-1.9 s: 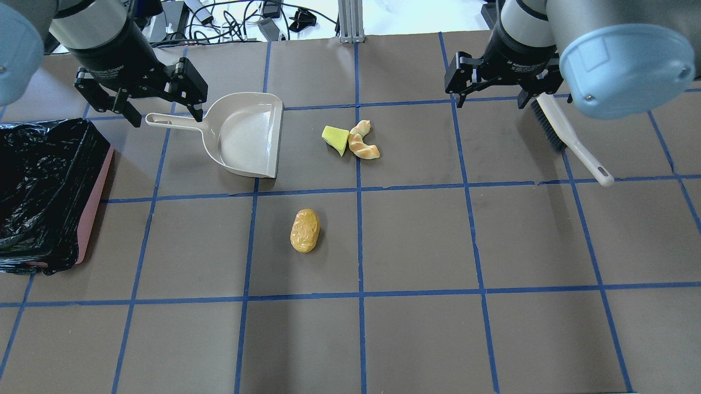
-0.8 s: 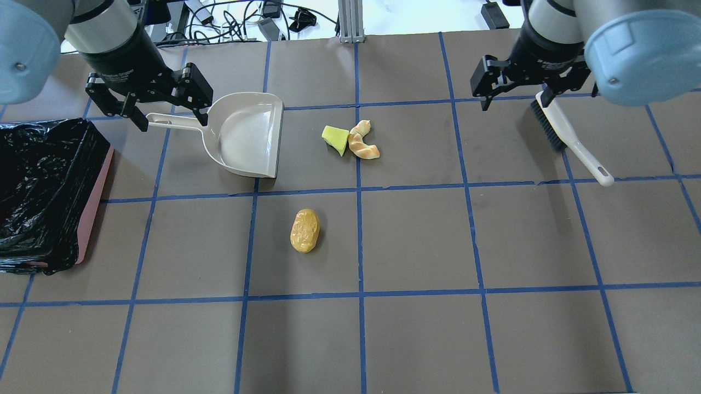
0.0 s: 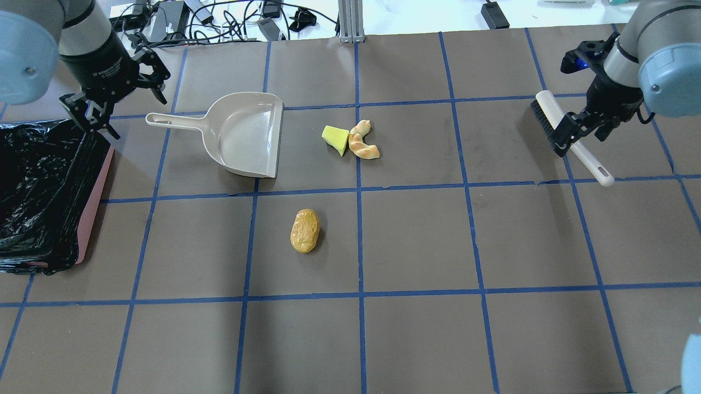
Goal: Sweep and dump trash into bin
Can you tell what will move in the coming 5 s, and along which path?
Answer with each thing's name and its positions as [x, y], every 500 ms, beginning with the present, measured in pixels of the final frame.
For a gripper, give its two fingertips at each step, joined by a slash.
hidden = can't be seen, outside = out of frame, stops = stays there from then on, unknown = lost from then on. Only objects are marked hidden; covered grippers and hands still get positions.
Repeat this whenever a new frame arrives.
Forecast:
beige dustpan: [235, 132] [235, 132] [235, 132] [235, 132] [235, 132] [235, 132] [240, 131] [251, 128] [262, 128] [269, 130] [272, 130]
white hand brush with black bristles: [567, 135] [567, 135] [567, 135] [567, 135] [566, 134] [563, 134] [552, 131] [516, 136] [475, 144] [428, 149] [370, 146]
yellow sponge piece: [335, 139] [335, 139] [335, 139] [335, 139] [335, 139] [335, 139] [335, 139] [335, 139] [335, 139] [335, 139] [317, 129]
croissant: [363, 141] [363, 141] [363, 141] [363, 141] [363, 141] [363, 141] [363, 141] [363, 141] [363, 141] [363, 141] [343, 133]
robot's left gripper: [119, 137]/[161, 105] [116, 163]/[141, 126] [142, 149]/[157, 113] [163, 136]/[170, 101] [170, 140]/[177, 106] [172, 141]/[178, 110] [177, 131]/[179, 120] [180, 119]/[183, 107] [203, 117]/[206, 104] [211, 123]/[214, 111] [213, 123]/[216, 111]
robot's right gripper: [560, 153]/[598, 139] [579, 166]/[611, 151] [582, 172]/[609, 159] [587, 174]/[600, 168] [588, 173]/[599, 168] [591, 169]/[600, 165] [581, 164]/[593, 161] [523, 170]/[536, 169] [464, 180]/[477, 181] [409, 193]/[421, 196] [357, 186]/[368, 190]

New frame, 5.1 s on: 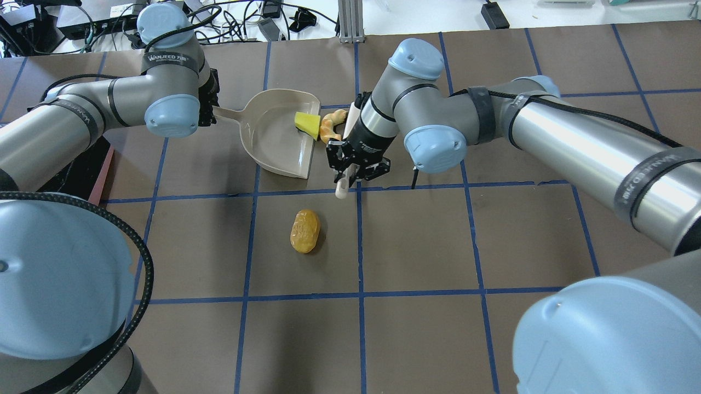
beige dustpan: [272, 130] [272, 128] [272, 128] [270, 130] [267, 134] [242, 150] [237, 199] [239, 218] stops
white hand brush with black bristles: [350, 143] [304, 130] [314, 127] [339, 140] [363, 155] [367, 177] [336, 223] [313, 242] [300, 244] [287, 229] [320, 225]
yellow sponge piece: [308, 124] [267, 116] [268, 117] [267, 121] [263, 125] [240, 139] [237, 186] [239, 204] [239, 204] [236, 208] [238, 214]
croissant: [333, 128] [293, 113] [294, 114] [292, 117] [289, 121] [267, 137] hidden hidden hidden [260, 199] [264, 202]
golden oval bread roll: [306, 230] [306, 230] [306, 230] [306, 230] [306, 230] [306, 230] hidden hidden hidden [259, 243] [260, 247]
robot's left gripper: [213, 122]/[216, 110] [213, 120]/[216, 108] [213, 119]/[216, 108] [212, 119]/[216, 107] [206, 127]/[209, 114] [178, 148]/[183, 136] [174, 189]/[179, 176] [179, 209]/[183, 196] stops
robot's right gripper: [338, 180]/[348, 184] [287, 161]/[297, 165] [299, 157]/[310, 161] [348, 176]/[360, 177] [362, 195]/[373, 196] [341, 221]/[352, 224] [301, 261]/[311, 267] [299, 284]/[312, 287] [301, 289]/[314, 288] [276, 267]/[289, 266] [286, 259]/[300, 259]

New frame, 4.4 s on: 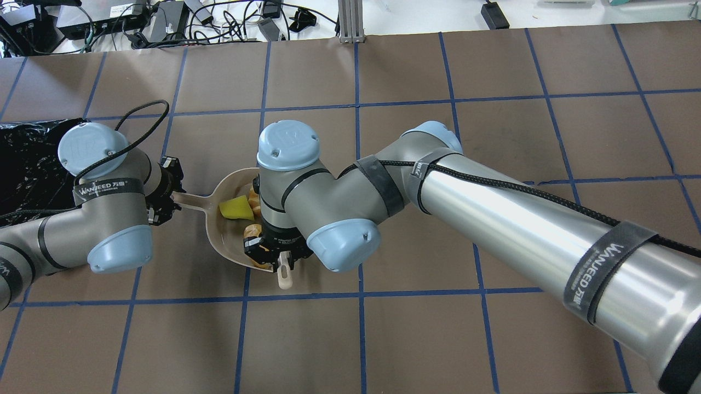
beige dustpan: [239, 218] [243, 220] [248, 221] [239, 191] [180, 118] [81, 125] [27, 137] [8, 136] [6, 127] [12, 107] [12, 101]
white hand brush with black bristles: [284, 230] [316, 226] [352, 219] [442, 161] [530, 128] [558, 129] [566, 131] [566, 131] [564, 136] [566, 141] [566, 142]
yellow sponge piece: [235, 208] [238, 213] [240, 217] [232, 188] [173, 118] [77, 123] hidden hidden hidden [3, 125] [25, 130]
croissant: [260, 199] [264, 202] [268, 204] [262, 173] [203, 98] [109, 104] [42, 115] [12, 117] [8, 113] [25, 143] hidden
golden oval bread roll: [259, 243] [260, 246] [261, 249] [251, 216] [184, 143] [71, 157] hidden hidden hidden [5, 182] [13, 194]
robot's left gripper: [179, 208]/[183, 194] [180, 209]/[184, 195] [184, 214]/[188, 200] [178, 190]/[183, 176] [105, 123]/[108, 108] outside/[3, 104] outside outside outside outside outside
robot's right gripper: [279, 270]/[292, 268] [282, 258]/[295, 259] [349, 261]/[363, 262] [441, 200]/[456, 201] [537, 167]/[552, 166] [575, 166]/[588, 165] [576, 168]/[589, 166] [575, 169]/[588, 168] [573, 169]/[589, 168] [568, 154]/[607, 151] [596, 99]/[646, 95]

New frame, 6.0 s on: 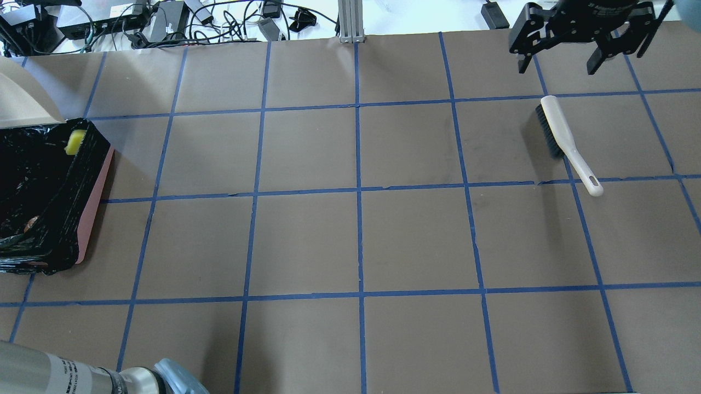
beige dustpan: [11, 96] [13, 100] [30, 104] [136, 88] [183, 109] [218, 125] [229, 127] [239, 128] [243, 129] stops
robot's left gripper: outside outside outside [62, 49]/[71, 34] [117, 95]/[120, 81] [157, 116]/[161, 104] [169, 119]/[172, 107] [179, 121]/[182, 109] [182, 122]/[185, 111] [183, 124]/[185, 112] [184, 129]/[186, 117]
robot's right gripper: [524, 68]/[587, 69] [493, 80]/[555, 80] [485, 80]/[547, 81] [484, 80]/[545, 81] [477, 76]/[537, 78] [475, 73]/[535, 75] [476, 74]/[536, 75] [485, 75]/[546, 75] [503, 61]/[569, 60] [506, 63]/[568, 63] [506, 65]/[568, 67]

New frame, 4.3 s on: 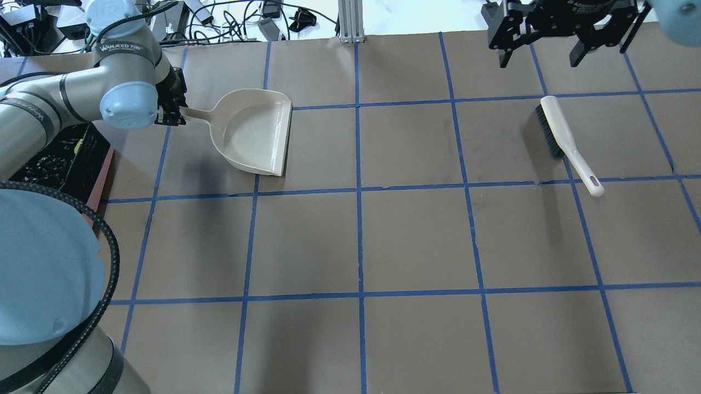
robot's left gripper: [182, 124]/[185, 112] [183, 126]/[186, 115] [184, 130]/[187, 118] [183, 128]/[187, 116] [182, 126]/[187, 110] [178, 108]/[188, 86] [153, 62]/[188, 46] [132, 87]/[188, 76] [132, 114]/[189, 104] [132, 129]/[190, 122] [133, 133]/[191, 126]
robot's right gripper: [504, 62]/[570, 61] [507, 61]/[568, 63] [506, 69]/[567, 71] [502, 81]/[562, 83] [500, 86]/[559, 87] [502, 86]/[561, 87] [498, 87]/[557, 90] [501, 82]/[559, 83] [499, 89]/[555, 90] [507, 96]/[564, 100] [509, 82]/[565, 91]

